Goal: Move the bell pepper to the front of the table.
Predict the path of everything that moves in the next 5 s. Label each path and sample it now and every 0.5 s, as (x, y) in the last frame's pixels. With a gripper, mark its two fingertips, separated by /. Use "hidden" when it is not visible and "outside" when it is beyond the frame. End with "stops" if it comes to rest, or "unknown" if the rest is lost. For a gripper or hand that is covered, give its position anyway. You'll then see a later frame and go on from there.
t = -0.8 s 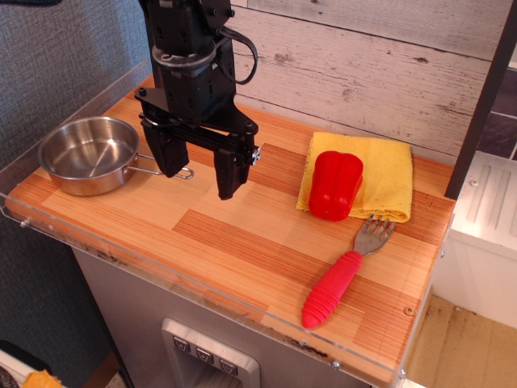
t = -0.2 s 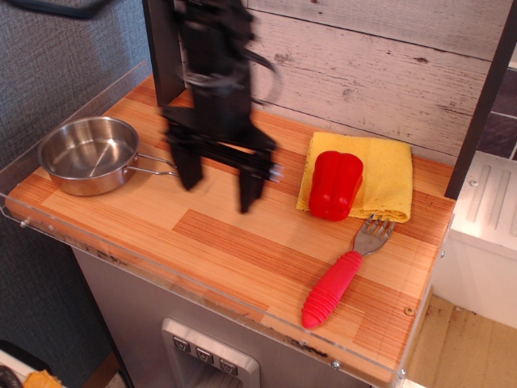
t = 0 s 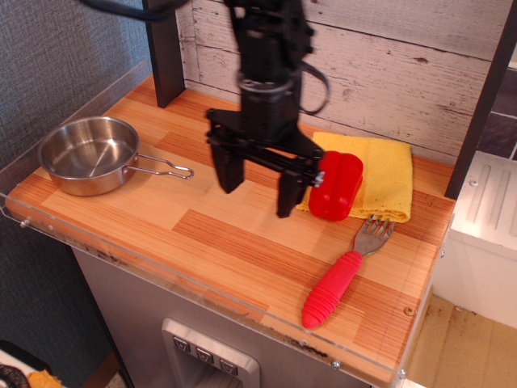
red bell pepper: (335, 185) (335, 185) (335, 185) (334, 186) (334, 183) (287, 190) (239, 196) (215, 213) (204, 227) (199, 232) (199, 232)
black robot gripper: (229, 192)/(284, 217) (269, 187)/(328, 211) (292, 191)/(353, 212) (291, 204)/(350, 226) (298, 207)/(347, 225) (249, 213)/(294, 233) (200, 219)/(242, 242) (174, 235)/(214, 259) (158, 241)/(203, 267) (151, 221)/(200, 249) (152, 188)/(204, 215)

